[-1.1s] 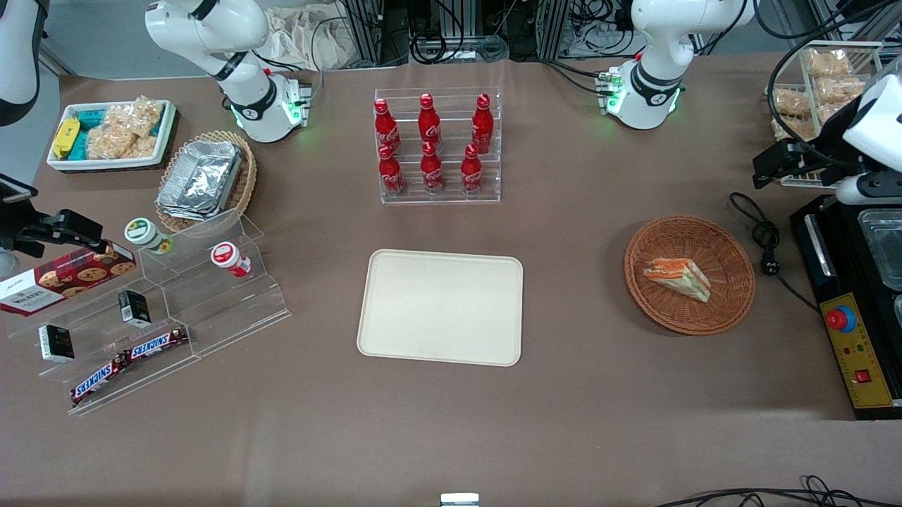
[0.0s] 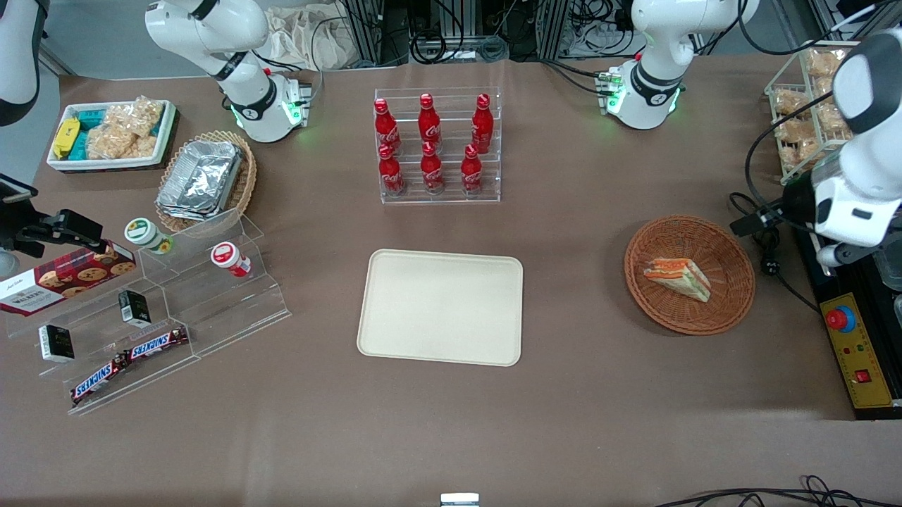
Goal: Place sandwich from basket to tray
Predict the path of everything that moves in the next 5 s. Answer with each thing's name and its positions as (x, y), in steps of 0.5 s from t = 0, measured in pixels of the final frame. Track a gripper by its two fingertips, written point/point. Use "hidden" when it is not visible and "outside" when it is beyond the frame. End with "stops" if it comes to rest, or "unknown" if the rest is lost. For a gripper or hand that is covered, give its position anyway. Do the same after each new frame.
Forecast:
triangular sandwich: (678, 277) (678, 277) (678, 277) (678, 278) (687, 269) (670, 251) (599, 260) (525, 290) (506, 302) stops
gripper: (738, 238)/(779, 216) (706, 267)/(729, 237) (685, 297)/(699, 264) (679, 293)/(689, 271) (690, 283)/(696, 272) (687, 248)/(695, 243) (580, 246)/(589, 245) (508, 275)/(517, 276) (500, 292)/(510, 294) (483, 295)/(519, 298) (525, 310)/(570, 303)

